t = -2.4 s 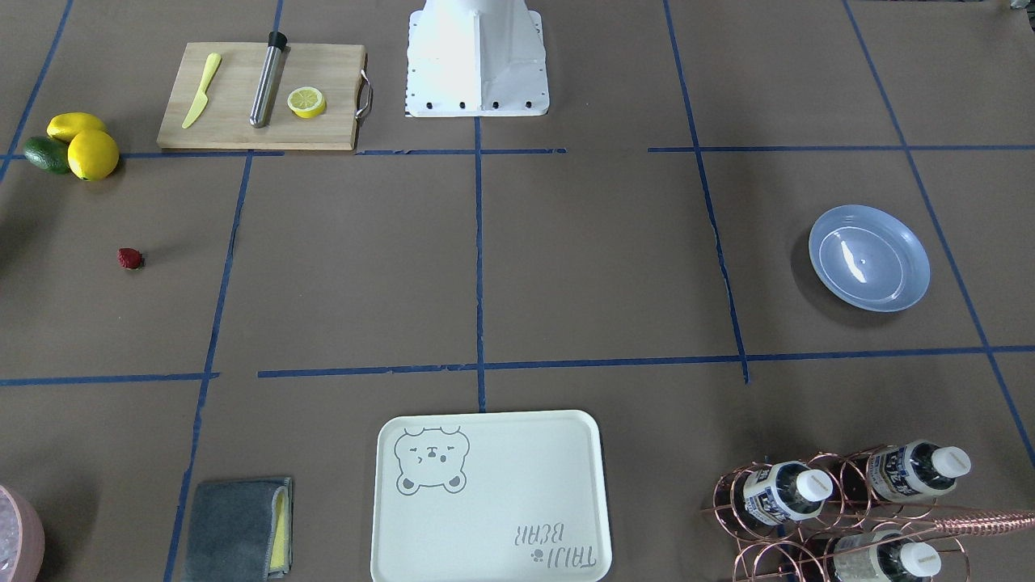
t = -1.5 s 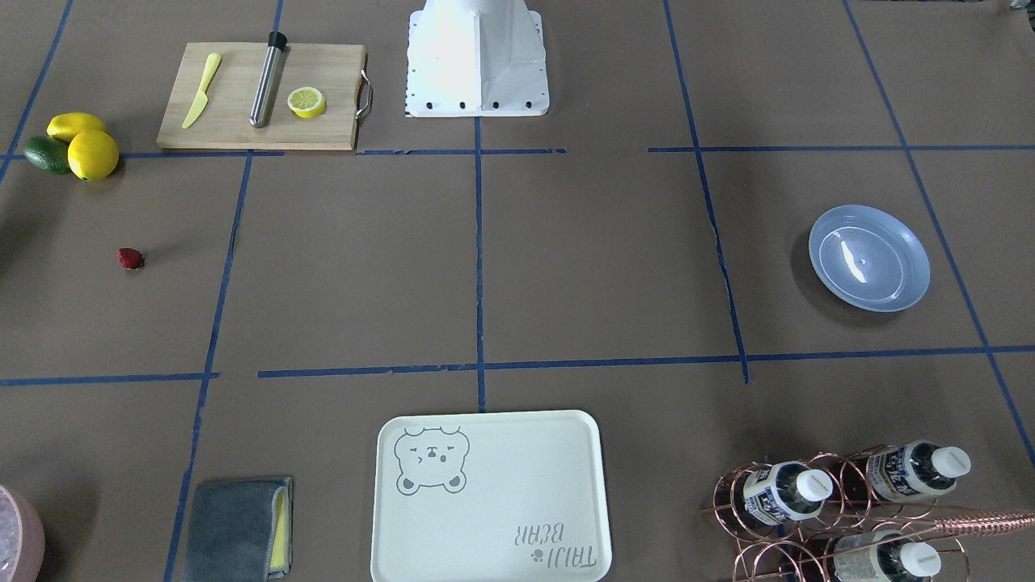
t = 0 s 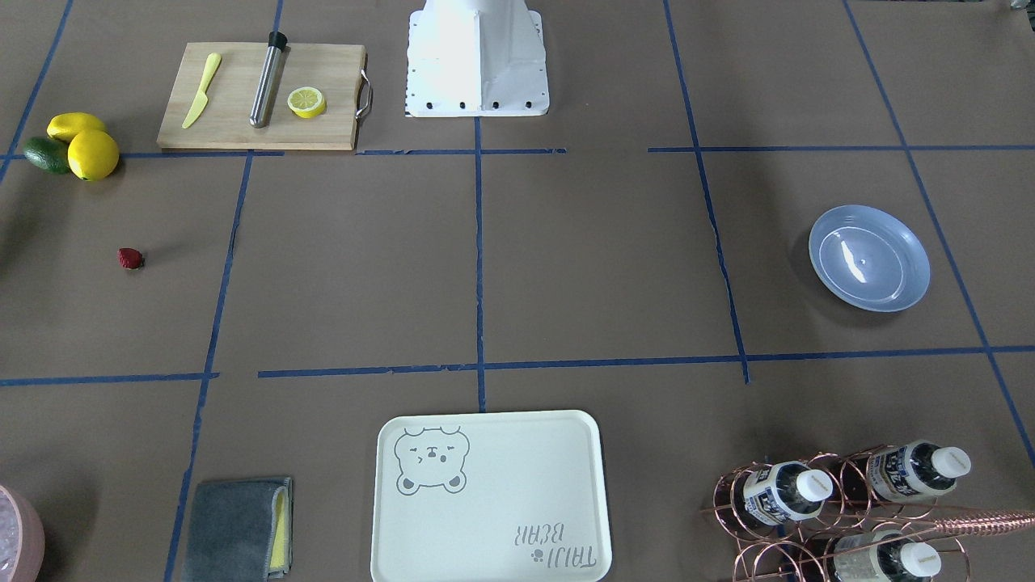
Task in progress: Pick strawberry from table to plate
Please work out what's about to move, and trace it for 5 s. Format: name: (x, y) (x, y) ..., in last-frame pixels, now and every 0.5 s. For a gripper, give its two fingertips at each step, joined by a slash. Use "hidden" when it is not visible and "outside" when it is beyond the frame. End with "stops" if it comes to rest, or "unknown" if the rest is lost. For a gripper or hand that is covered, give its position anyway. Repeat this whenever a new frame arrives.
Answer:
light blue plate: (868, 259) (868, 259) (868, 259) (868, 259) (864, 257) (857, 254) (719, 259) (577, 264) (494, 263) (483, 257) (482, 258)
right gripper: outside (970, 238)/(1025, 262) (954, 243)/(1001, 263) (926, 252)/(960, 265) (914, 257)/(934, 265) (911, 260)/(916, 265) (775, 262)/(780, 267) (636, 264)/(641, 269) (552, 262)/(557, 267) (557, 260)/(568, 266) (606, 266)/(638, 278)

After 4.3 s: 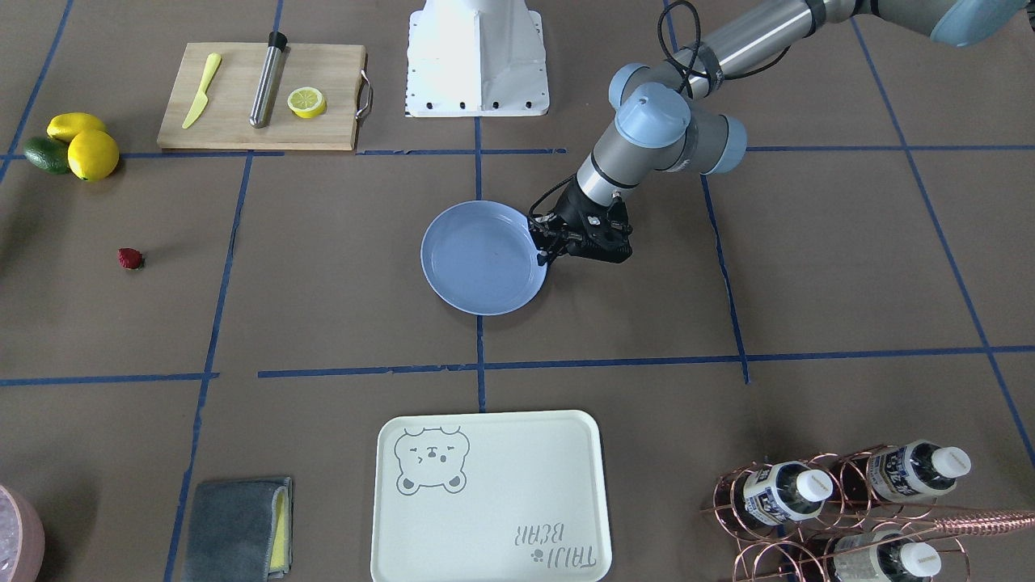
red strawberry: (131, 259) (131, 259) (131, 259) (131, 259) (131, 259) (131, 259) (131, 259) (131, 259) (142, 259) (152, 260) (196, 261)
left gripper: outside outside outside outside outside (42, 217)/(0, 236) (86, 234)/(36, 255) (147, 259)/(86, 281) (157, 259)/(110, 277) (166, 259)/(134, 273) (208, 260)/(187, 270)
right gripper: (540, 259)/(543, 262) (589, 264)/(613, 273) (638, 269)/(683, 285) (687, 274)/(754, 297) outside outside outside outside outside outside outside

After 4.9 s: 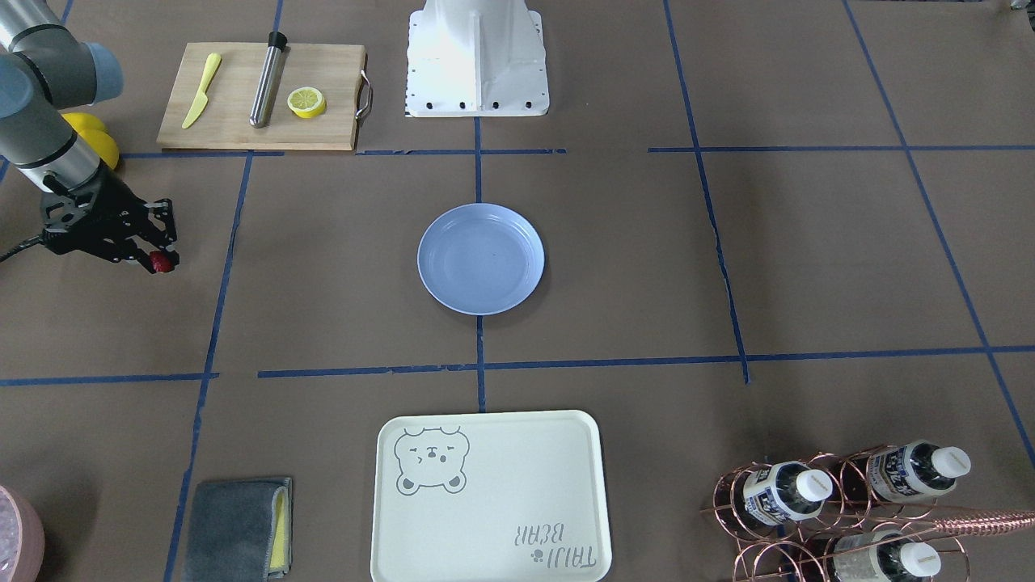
red strawberry: (160, 260) (312, 263) (424, 265) (456, 264) (477, 263) stops
left gripper: (173, 259)/(152, 270) (324, 263)/(302, 270) (435, 265)/(413, 269) (467, 265)/(445, 267) (492, 265)/(463, 265) (501, 264)/(458, 265) outside outside outside outside outside

